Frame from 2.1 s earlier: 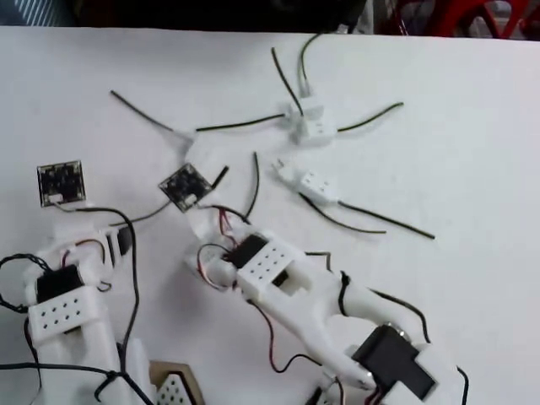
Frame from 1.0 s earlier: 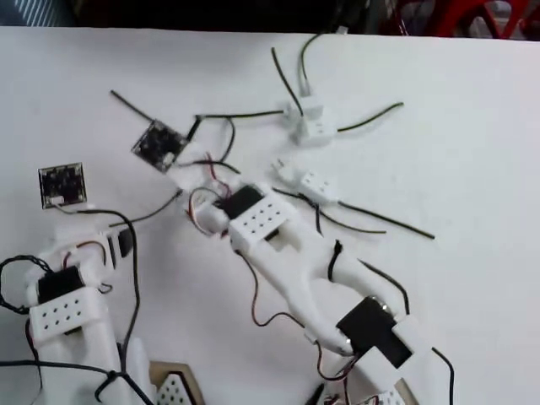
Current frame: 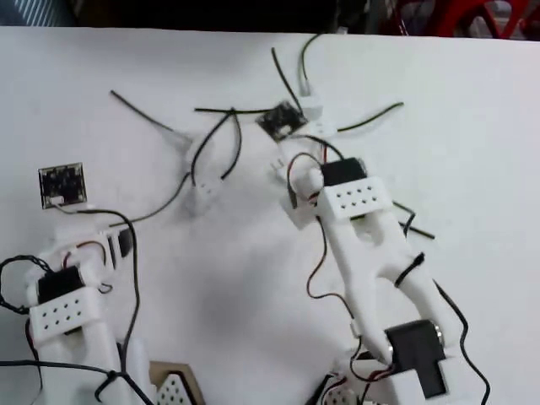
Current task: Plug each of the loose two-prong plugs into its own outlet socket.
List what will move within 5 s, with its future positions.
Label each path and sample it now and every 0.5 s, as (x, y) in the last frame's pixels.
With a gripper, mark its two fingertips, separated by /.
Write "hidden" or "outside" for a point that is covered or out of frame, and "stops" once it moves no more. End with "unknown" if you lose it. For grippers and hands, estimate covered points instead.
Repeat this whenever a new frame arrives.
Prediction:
white two-prong plug with black cord: (288, 175) (288, 175) (292, 185) (302, 207) (305, 215) (305, 216) (305, 216) (294, 215) (286, 189) (314, 198) (351, 218)
right gripper: (293, 208)/(314, 196) (297, 211)/(316, 200) (306, 212)/(324, 202) (306, 217)/(323, 208) (335, 224)/(354, 219) (297, 232)/(316, 223) (289, 228)/(308, 219) (288, 221)/(300, 214) (281, 188)/(292, 188) (310, 190)/(322, 194) (346, 201)/(361, 210)

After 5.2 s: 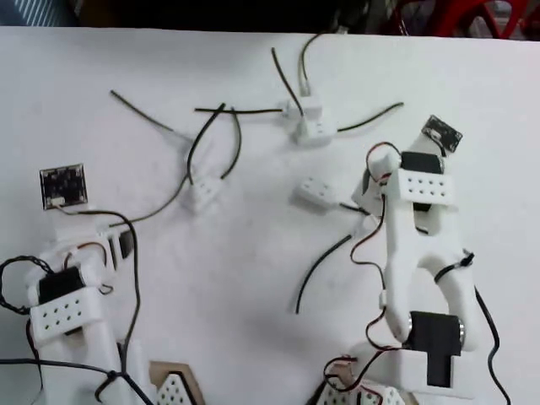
white two-prong plug with black cord: (365, 226) (363, 227) (361, 229) (358, 239) (357, 262) (357, 240) (355, 223) (353, 229) (352, 234) (349, 238) (346, 240)
white outlet socket with black cord: (318, 192) (319, 193) (320, 194) (320, 206) (318, 238) stops
right gripper: (361, 206)/(377, 216) (359, 217)/(370, 216) (358, 228)/(363, 217) (356, 245)/(357, 228) (355, 266)/(357, 255) (354, 244)/(360, 235) (350, 227)/(361, 220) (349, 234)/(359, 227) (348, 241)/(358, 233) (346, 248)/(355, 239) (343, 250)/(352, 241)

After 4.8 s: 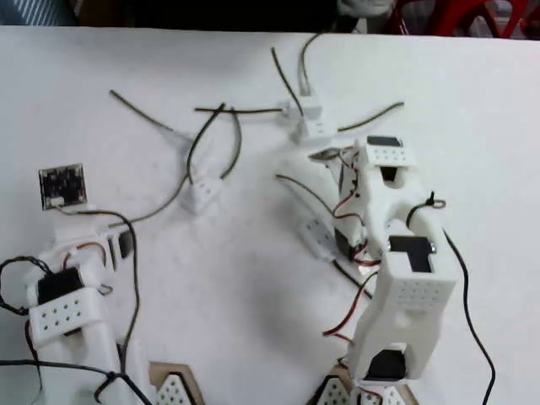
white two-prong plug with black cord: (346, 240) (345, 240) (346, 237) (347, 237) (352, 232) (365, 210) (325, 211) (269, 215) (242, 235) (252, 238) (256, 233)
left gripper: (134, 239)/(128, 235) (134, 239)/(128, 235) (134, 239)/(128, 235) (134, 239)/(128, 235) (134, 239)/(128, 235) (134, 239)/(128, 235) (134, 239)/(128, 235) (145, 235)/(139, 232) (187, 223)/(181, 222) (241, 218)/(235, 217) (265, 231)/(259, 229)
right gripper: (343, 251)/(353, 241) (343, 250)/(352, 240) (344, 247)/(354, 238) (345, 246)/(354, 237) (350, 239)/(359, 231) (360, 216)/(371, 211) (319, 214)/(331, 210) (262, 211)/(275, 207) (235, 232)/(248, 225) (244, 237)/(257, 230) (248, 235)/(262, 228)

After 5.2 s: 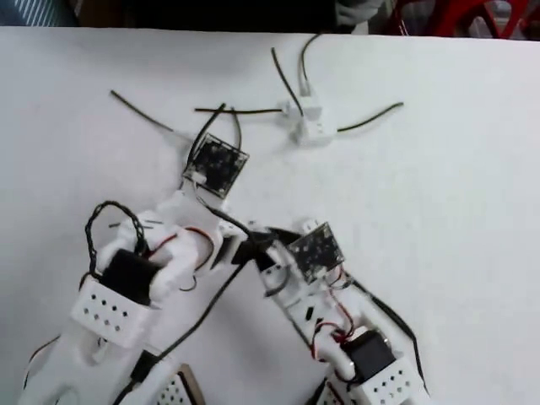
white two-prong plug with black cord: (258, 231) (353, 183) (371, 178) (389, 174) stops
white outlet socket with black cord: (318, 239) (318, 239) (318, 239) (318, 239) (318, 239) (287, 223) (272, 220) (263, 220) (255, 220) (254, 221) (258, 223)
left gripper: (275, 236)/(268, 234) (283, 226)/(276, 225) (308, 236)/(291, 230) (333, 245)/(306, 235) (340, 249)/(309, 236) (306, 245)/(278, 228) (285, 246)/(262, 229) (269, 249)/(253, 232) (256, 256)/(245, 236) (259, 276)/(243, 246) (237, 267)/(226, 244)
right gripper: (250, 234)/(264, 227) (344, 170)/(358, 175) (363, 168)/(377, 174) (382, 167)/(396, 172) stops

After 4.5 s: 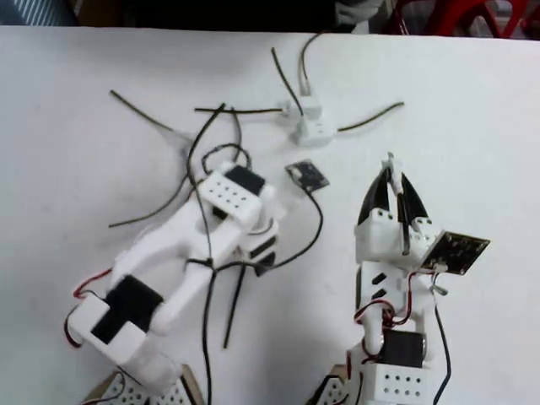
white two-prong plug with black cord: (393, 173) (393, 173) (392, 172) (349, 182) (318, 195) (298, 206) (285, 213) (278, 216) (282, 212) (280, 210) (272, 212)
left gripper: (259, 276)/(243, 246) (237, 267)/(226, 244) (225, 253)/(215, 235) (222, 223)/(208, 210) (207, 220)/(192, 211) (194, 222)/(179, 215) (189, 219)/(172, 214) stops
right gripper: (386, 166)/(400, 171) (386, 166)/(400, 171) (384, 166)/(399, 171) (341, 176)/(355, 177) (311, 191)/(324, 189) (291, 205)/(304, 201) (279, 217)/(291, 212) (273, 222)/(285, 216) (277, 218)/(289, 212) (275, 216)/(287, 210) (267, 218)/(278, 212)

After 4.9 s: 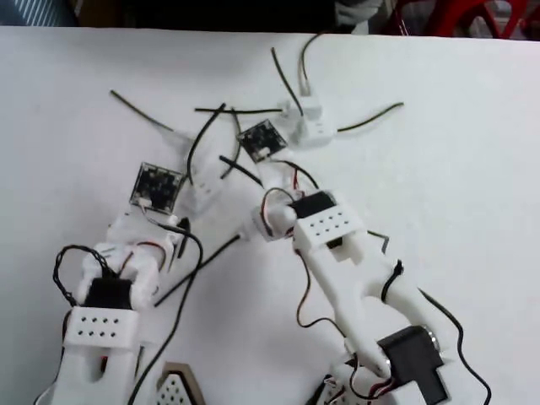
white two-prong plug with black cord: (271, 213) (275, 211) (270, 215) (273, 200) (296, 176) (307, 169) stops
white outlet socket with black cord: (261, 226) (261, 226) (259, 231) (261, 218) (285, 192) (296, 180) stops
left gripper: (186, 218)/(168, 213) (186, 218)/(168, 213) (186, 218)/(168, 213) (186, 218)/(168, 213) (186, 218)/(168, 213) (186, 218)/(168, 213) (186, 219)/(168, 214) (185, 216)/(167, 212) (184, 212)/(165, 209) (185, 219)/(166, 216) (191, 241)/(172, 235)
right gripper: (266, 219)/(278, 213) (270, 217)/(282, 211) (265, 220)/(277, 214) (268, 208)/(281, 201) (288, 185)/(304, 177) (303, 190)/(323, 181) (310, 208)/(332, 199) (314, 222)/(335, 214) (313, 231)/(335, 223) (313, 238)/(336, 230) (316, 247)/(337, 239)

